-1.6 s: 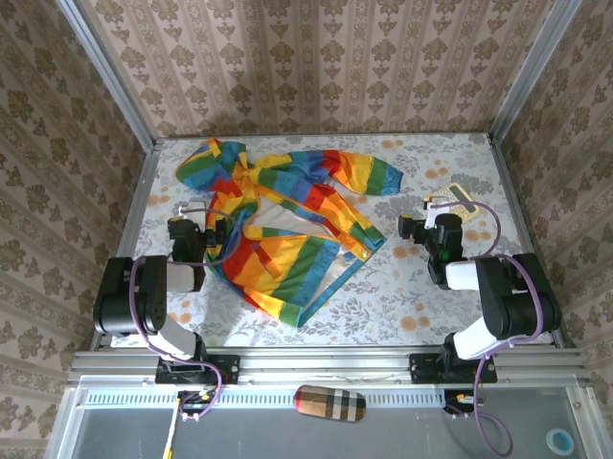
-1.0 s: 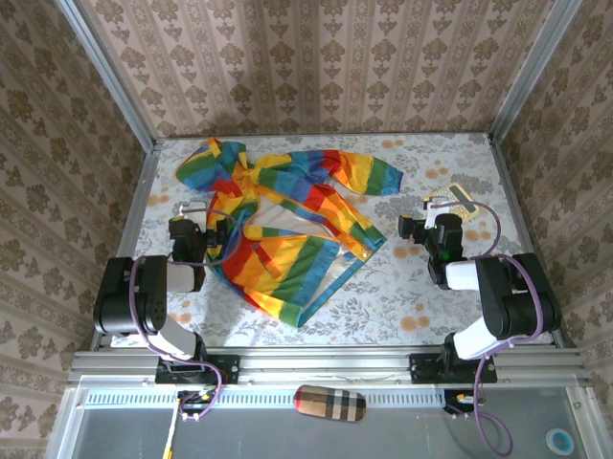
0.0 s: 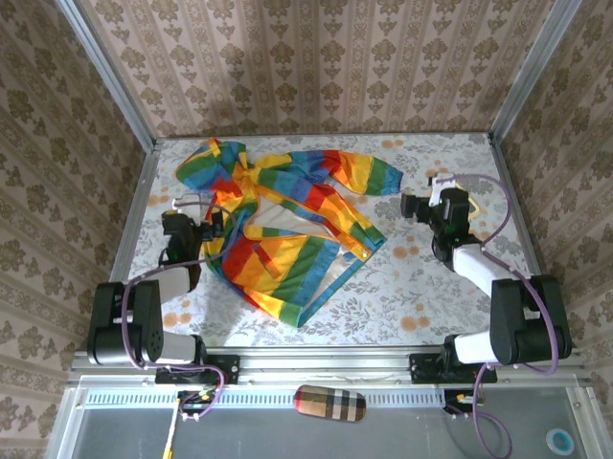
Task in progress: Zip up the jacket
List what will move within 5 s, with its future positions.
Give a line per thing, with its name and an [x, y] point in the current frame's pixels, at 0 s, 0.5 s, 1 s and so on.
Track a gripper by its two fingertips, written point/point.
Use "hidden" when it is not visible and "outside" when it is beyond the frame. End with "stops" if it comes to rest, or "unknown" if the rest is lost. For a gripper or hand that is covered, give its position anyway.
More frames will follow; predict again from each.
rainbow striped jacket: [284, 224] [284, 224] [284, 224] [288, 224] [300, 227] stops
robot's left gripper: [178, 211]/[213, 210] [195, 208]/[220, 207] [241, 244]/[259, 242] [239, 235]/[249, 233] [269, 209]/[274, 209] [253, 202]/[263, 202] [259, 270]/[269, 270] [270, 274]/[277, 274] stops
robot's right gripper: [410, 194]/[444, 194] [369, 201]/[400, 197] [348, 226]/[367, 221] [363, 239]/[364, 239] [357, 271]/[357, 271] [348, 268]/[359, 266] [321, 264]/[332, 262] [317, 273]/[326, 272] [315, 275]/[315, 275] [317, 272]/[323, 271] [322, 270]/[332, 268]

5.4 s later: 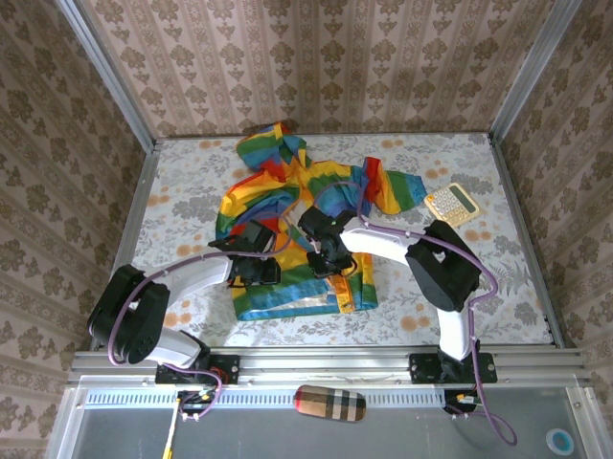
robot's left gripper: [268, 278]/[275, 278] [268, 278]/[275, 278] [267, 260]/[277, 259] [283, 267]/[289, 265] [285, 264]/[290, 262] [283, 261]/[287, 258] [285, 263]/[287, 261] [286, 263]/[286, 263] [292, 266]/[292, 266] stops
robot's right gripper: [322, 276]/[323, 275] [316, 275]/[316, 275] [301, 260]/[301, 260] [290, 250]/[290, 250] [287, 248]/[287, 248] [287, 248]/[287, 248] [287, 249]/[287, 249] [289, 250]/[295, 251] [332, 265]/[338, 266] [351, 292]/[365, 292] [354, 298]/[355, 298]

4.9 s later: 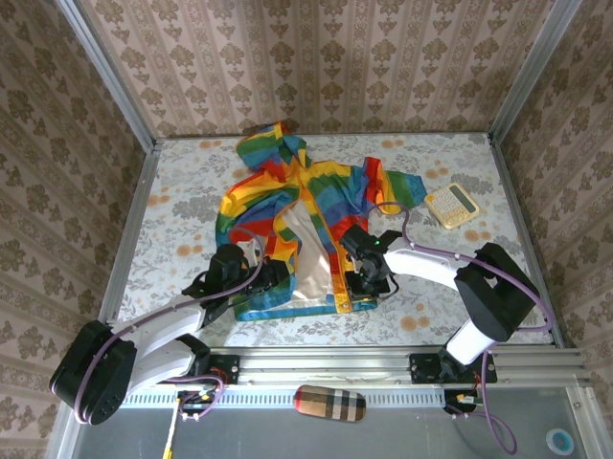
robot's left gripper: [292, 269]/[292, 269] [292, 271]/[292, 271] [292, 273]/[293, 273] [293, 273]/[293, 273] [293, 274]/[293, 274] [295, 277]/[296, 277] [297, 282]/[297, 282] [299, 282]/[299, 282] stops
robot's right gripper: [355, 299]/[358, 299] [345, 292]/[345, 292] [348, 291]/[359, 289] [354, 298]/[356, 298] [340, 285]/[340, 285] [328, 283]/[330, 282] [324, 291]/[333, 289] [331, 292]/[341, 290] [335, 296]/[348, 295] [331, 288]/[333, 288] [325, 277]/[325, 277]

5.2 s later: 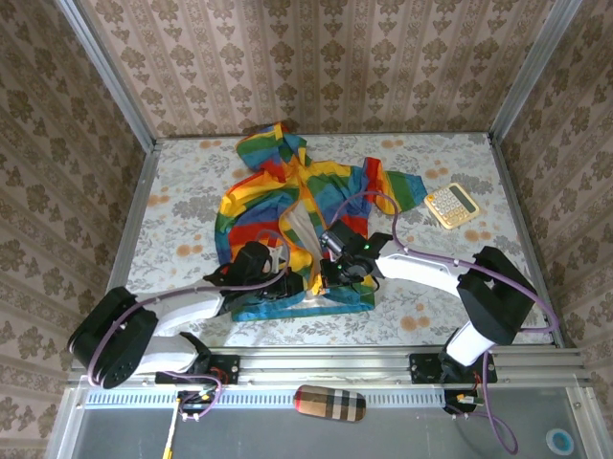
robot's left gripper: [305, 286]/[306, 285] [310, 291]/[310, 291] [310, 291]/[310, 291] [289, 259]/[289, 259] [275, 244]/[276, 244] [277, 241]/[277, 241] stops
robot's right gripper: [326, 280]/[326, 280] [321, 286]/[325, 286] [322, 291]/[322, 291] [310, 262]/[310, 262] [299, 244]/[299, 244] [293, 236]/[293, 236] stops

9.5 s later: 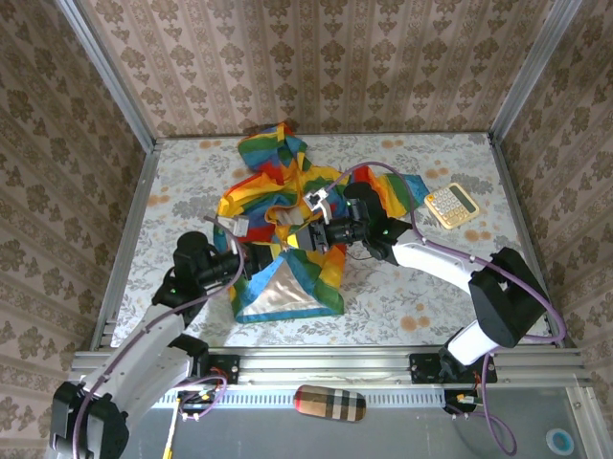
robot's left gripper: [279, 248]/[279, 248] [269, 248]/[276, 249] [272, 245]/[276, 243] [276, 244]/[276, 244] [282, 263]/[282, 263] [284, 276]/[284, 275] [286, 273]/[287, 273] [286, 274]/[286, 274] [282, 273]/[282, 273] stops
robot's right gripper: [289, 239]/[289, 239] [288, 238]/[288, 238] [287, 238]/[287, 238] [286, 238]/[286, 238] [290, 252]/[290, 252] [298, 253]/[306, 248] [300, 290]/[307, 280] [293, 288]/[300, 278] [300, 284]/[303, 279] [287, 287]/[293, 277] [290, 280]/[290, 279]

